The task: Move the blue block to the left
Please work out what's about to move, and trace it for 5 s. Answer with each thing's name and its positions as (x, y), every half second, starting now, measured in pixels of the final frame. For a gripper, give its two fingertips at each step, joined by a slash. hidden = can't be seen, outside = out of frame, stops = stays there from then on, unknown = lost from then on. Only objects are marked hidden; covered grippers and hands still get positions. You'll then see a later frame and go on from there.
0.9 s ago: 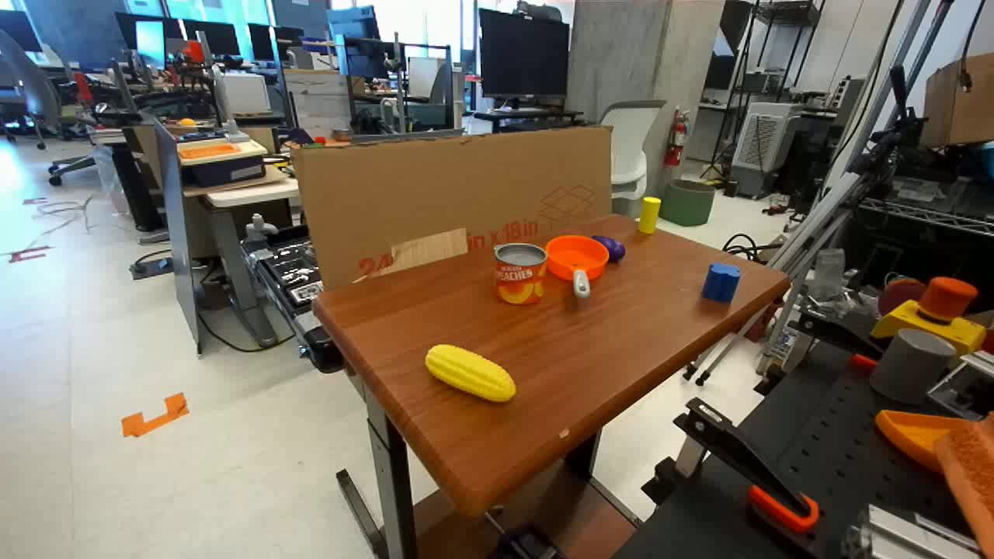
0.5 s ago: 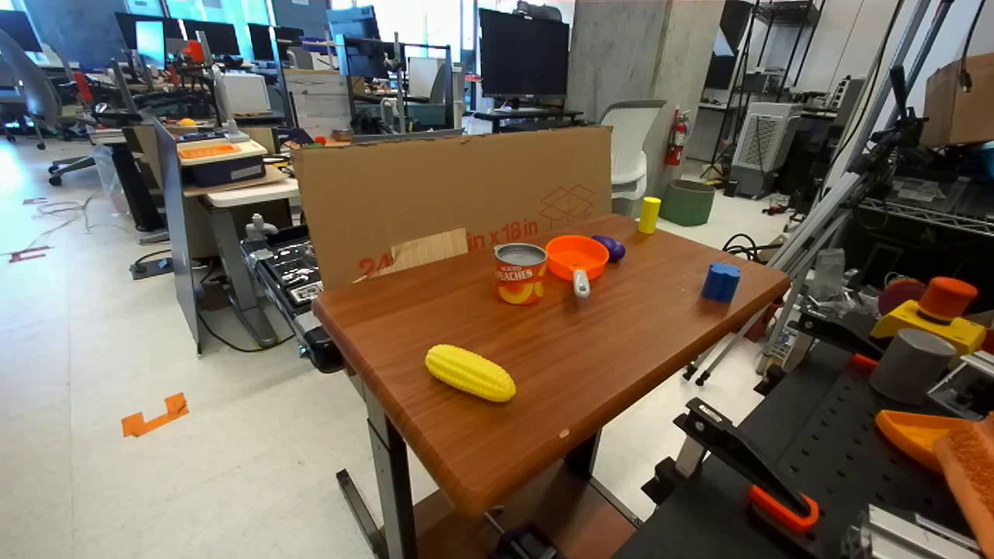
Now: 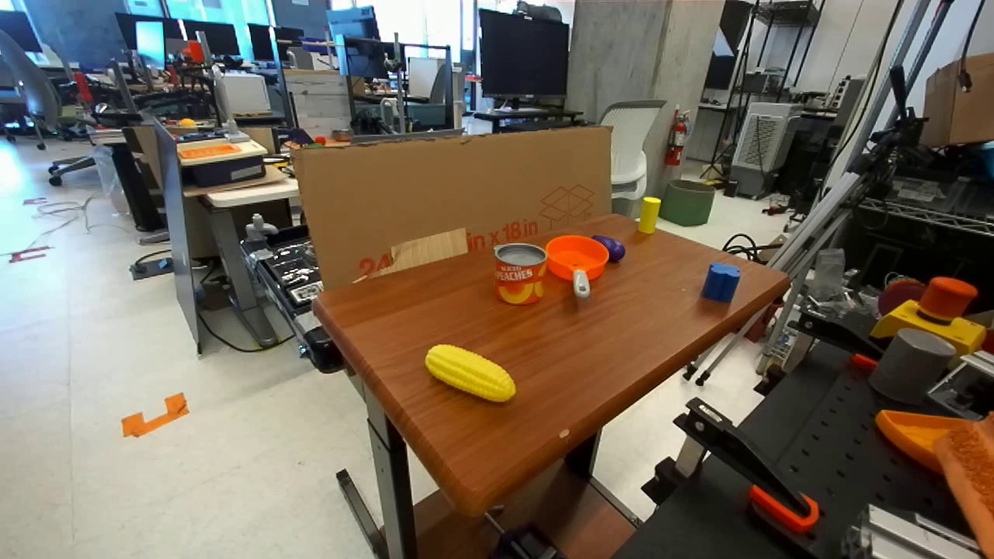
blue block: (721, 283) (721, 283) (721, 283) (721, 283) (721, 283) (722, 283) (703, 297) (667, 323) (596, 359) (588, 353) (587, 353)
black robot gripper: outside (784, 50)/(829, 56) (754, 130)/(792, 125) (721, 216)/(751, 200) (718, 249)/(741, 234) (717, 278)/(734, 265) (697, 308)/(711, 292) (661, 338)/(676, 317) (587, 380)/(607, 351) (583, 398)/(616, 357) (643, 393)/(683, 349)

